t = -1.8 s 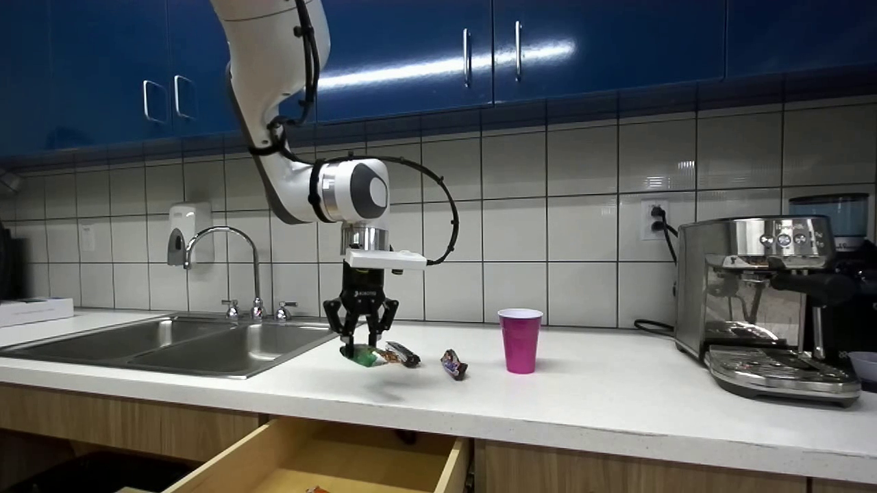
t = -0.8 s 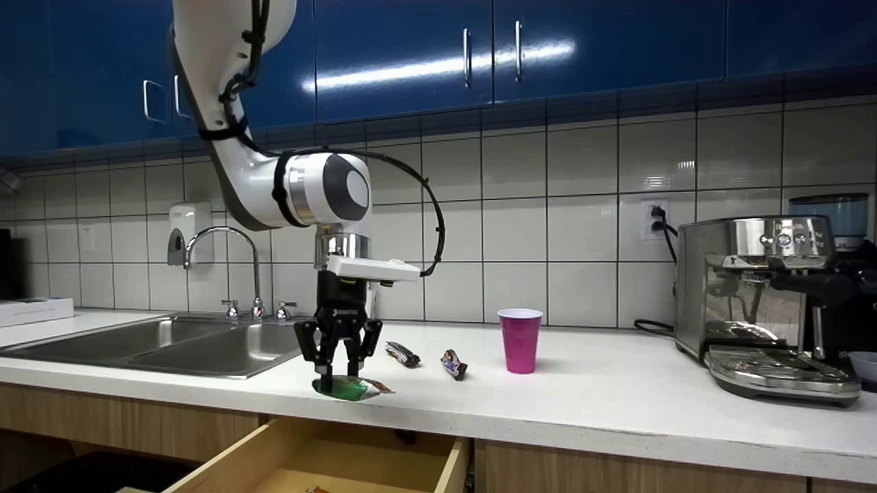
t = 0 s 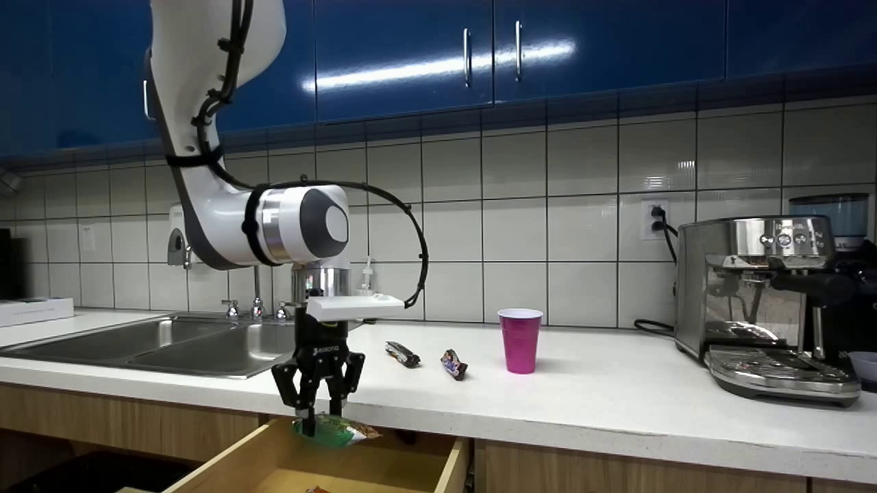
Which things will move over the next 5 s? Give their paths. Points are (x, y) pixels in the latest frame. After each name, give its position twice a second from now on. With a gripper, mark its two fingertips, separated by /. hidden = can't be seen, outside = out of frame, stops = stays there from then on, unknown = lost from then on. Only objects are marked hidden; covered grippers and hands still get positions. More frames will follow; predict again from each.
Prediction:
green snack packet: (334, 431) (323, 457) (315, 478) hidden hidden hidden hidden hidden hidden hidden hidden
gripper: (334, 426)/(311, 434) (324, 452)/(301, 462) (318, 471)/(294, 482) (326, 461)/(280, 481) (336, 414)/(285, 433) (350, 366)/(303, 379) (366, 341)/(323, 351) (384, 333)/(344, 342) (401, 330)/(364, 339) (413, 336)/(377, 343) (415, 344)/(380, 351)

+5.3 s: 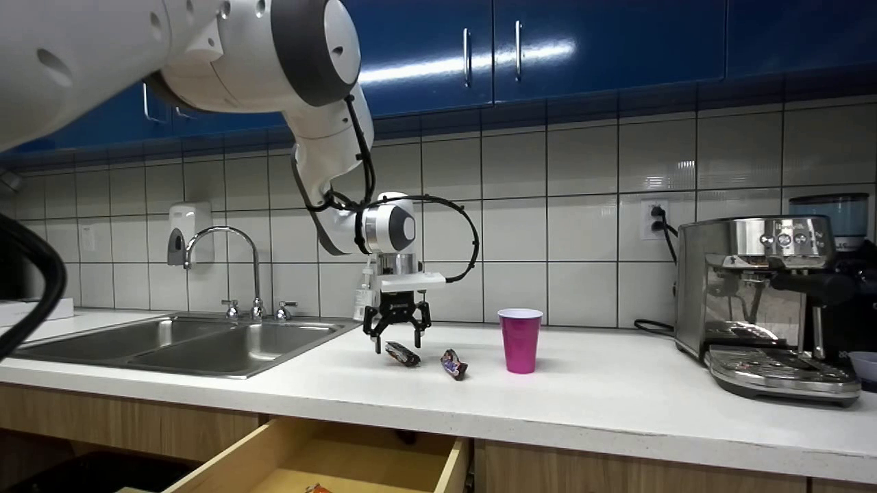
black and silver snack bar: (401, 353) (401, 353) (399, 352) (396, 344) (383, 349) (367, 361) (352, 387) (339, 422) (332, 452) (329, 469) (326, 477)
gripper: (416, 348)/(380, 354) (411, 355)/(387, 359) (404, 355)/(396, 356) (402, 348)/(396, 349) (388, 353)/(382, 354) (372, 363)/(365, 364) (357, 390)/(350, 391) (346, 424)/(339, 427) (338, 454)/(331, 457) (334, 470)/(327, 474) (343, 462)/(315, 478)

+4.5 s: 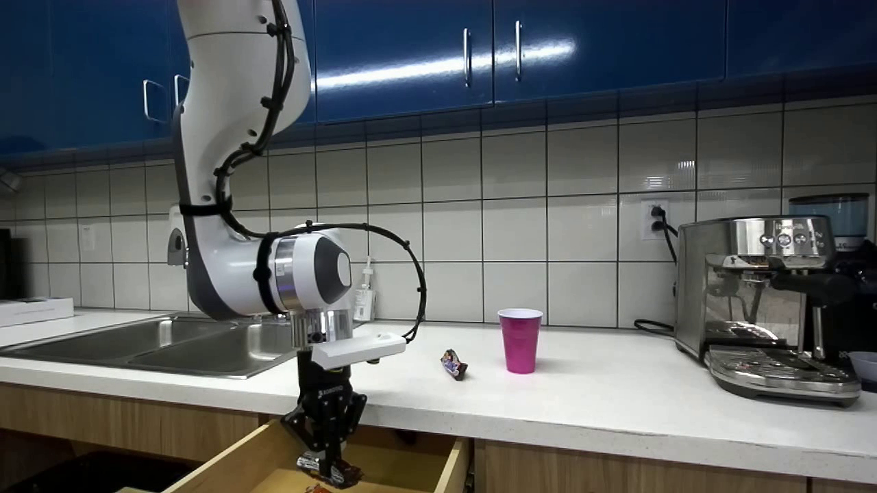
black and silver snack bar: (329, 470) (326, 477) (324, 485) stops
gripper: (334, 471)/(327, 475) (344, 460)/(314, 477) (349, 407)/(301, 426) (363, 362)/(317, 375) (393, 342)/(350, 352) (423, 336)/(383, 345) (447, 336)/(407, 344) (466, 346)/(426, 353) (474, 355)/(434, 361) (474, 359)/(434, 365) (471, 366)/(438, 371)

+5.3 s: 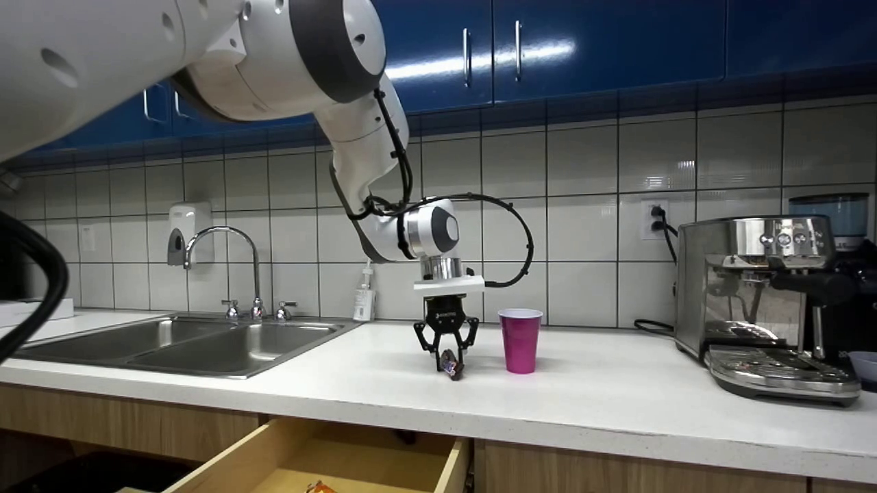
brown and purple candy bar: (451, 364) (448, 360) (428, 340) (393, 344) (365, 362) (342, 387) (326, 425) (323, 464) (322, 486) stops
gripper: (461, 368)/(440, 371) (452, 367)/(444, 368) (430, 347)/(423, 348) (395, 350)/(387, 351) (367, 368)/(358, 369) (344, 394)/(333, 396) (330, 433)/(318, 436) (325, 470)/(314, 475) outside (338, 487)/outside (349, 450)/(292, 472)

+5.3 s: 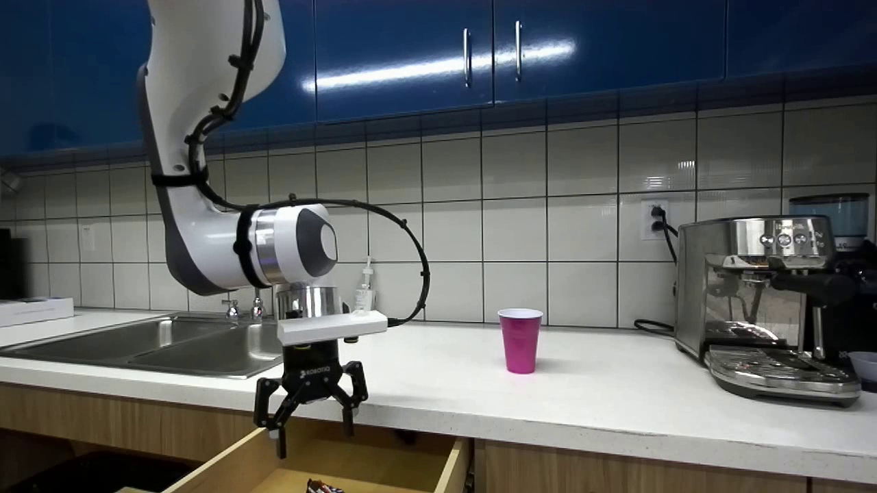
brown and purple candy bar: (325, 490) (325, 490) (325, 490) (325, 490) (325, 490) (325, 490) (325, 490) (325, 490) (336, 486) (357, 475) (364, 465)
gripper: (346, 436)/(286, 457) (334, 440)/(265, 459) (325, 451)/(248, 470) (312, 461)/(231, 470) (297, 487)/(224, 488) outside outside outside outside outside outside

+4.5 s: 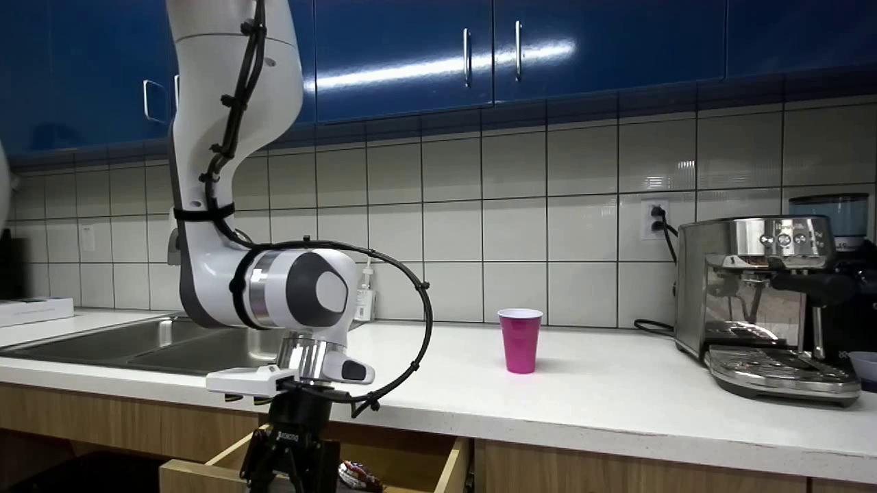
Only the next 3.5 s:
brown and purple candy bar: (356, 475) (363, 466) (370, 456) (377, 449) hidden hidden hidden hidden
wooden drawer: (334, 466) (338, 465) (341, 464) (347, 462) (353, 461) stops
gripper: outside outside outside/(285, 492) (348, 490)/(301, 478) (359, 475)/(314, 465) (362, 467)/(318, 457) (351, 449)/(308, 438) (353, 403)/(311, 393)

